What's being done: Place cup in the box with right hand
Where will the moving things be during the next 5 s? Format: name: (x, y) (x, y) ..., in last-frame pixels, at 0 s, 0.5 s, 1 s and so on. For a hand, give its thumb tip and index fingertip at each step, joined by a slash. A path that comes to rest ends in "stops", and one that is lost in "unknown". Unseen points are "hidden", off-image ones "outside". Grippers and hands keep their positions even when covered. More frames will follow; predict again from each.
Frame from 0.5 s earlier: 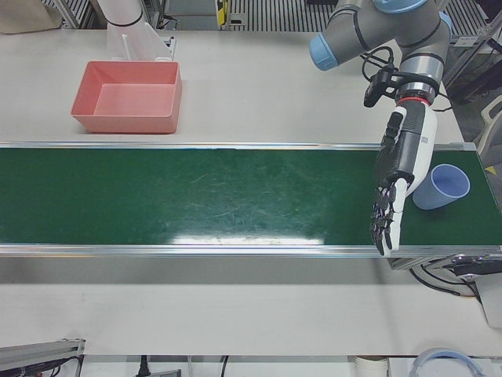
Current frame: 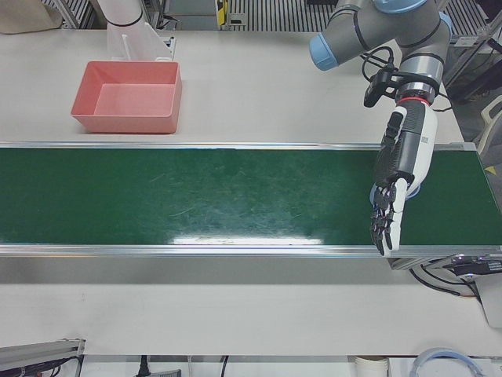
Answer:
blue plastic cup: (395, 186) (343, 186) (292, 186) (241, 185) (190, 185) (137, 184) (83, 184) (41, 184) (0, 184) hidden hidden

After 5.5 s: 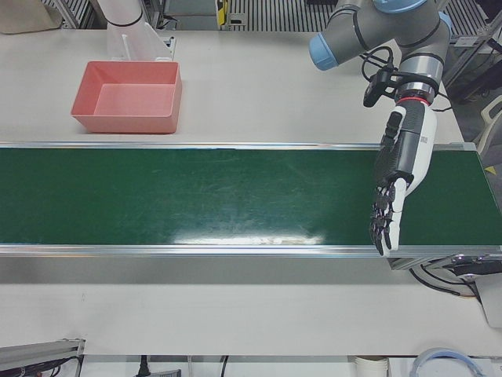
blue plastic cup: hidden hidden hidden hidden (20, 39) (41, 57) (67, 80) (96, 88) (105, 90) stops
left robot hand: outside outside outside outside (44, 37)/(50, 50) (45, 27)/(54, 53) (46, 13)/(58, 58) outside outside outside outside

